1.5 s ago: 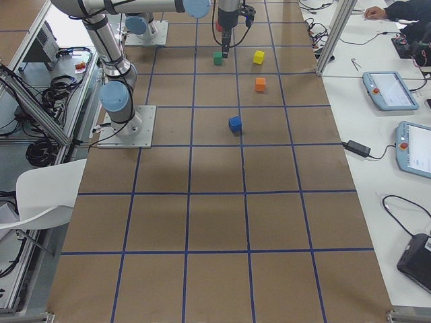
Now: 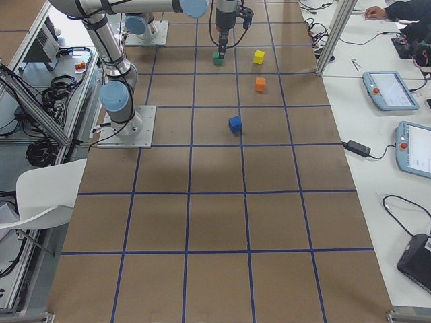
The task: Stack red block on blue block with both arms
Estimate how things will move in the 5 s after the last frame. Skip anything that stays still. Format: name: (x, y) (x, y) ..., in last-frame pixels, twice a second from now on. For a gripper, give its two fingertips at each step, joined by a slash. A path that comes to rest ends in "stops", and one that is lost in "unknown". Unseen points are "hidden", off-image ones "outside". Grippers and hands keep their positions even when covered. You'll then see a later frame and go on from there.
red block: (220, 26) hidden hidden hidden hidden hidden hidden (234, 30) (235, 40) (236, 54) (237, 69)
robot's left gripper: outside outside outside/(225, 7) (218, 14)/(222, 21) (216, 21)/(220, 28) (217, 24)/(219, 30) (220, 23)/(220, 28) (228, 27)/(228, 32) (232, 42)/(232, 47) (235, 60)/(234, 65) (234, 66)/(234, 73)

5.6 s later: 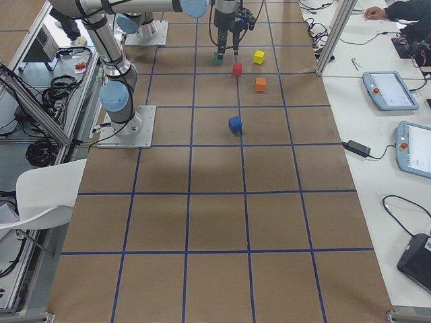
red block: (237, 69) (237, 69) (237, 69) (237, 69) (237, 69) (237, 69) (239, 71) (242, 73) (244, 77) (242, 91) (240, 105)
robot's left gripper: (235, 47)/(235, 56) (233, 4)/(231, 13) outside outside outside stops
robot's right gripper: (220, 47)/(220, 60) (228, 53)/(228, 66) (240, 52)/(239, 65) (240, 55)/(239, 66) (237, 61)/(237, 72) (236, 65)/(236, 76) (235, 68)/(234, 75) (238, 66)/(238, 73) (243, 75)/(243, 83) (239, 98)/(241, 107) (237, 111)/(241, 120)

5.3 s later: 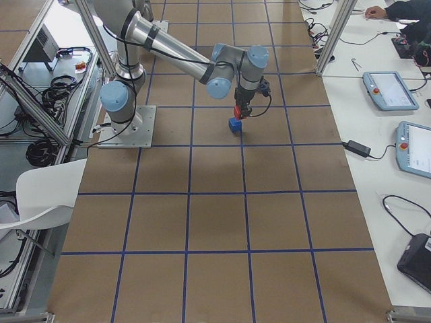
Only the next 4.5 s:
robot's right gripper: (236, 114)/(240, 122) (235, 114)/(239, 122) (233, 115)/(237, 123) (232, 115)/(236, 123) (232, 115)/(236, 124) (231, 107)/(237, 121) (222, 84)/(224, 98) (216, 63)/(213, 77) (212, 54)/(211, 68) (213, 54)/(212, 67)

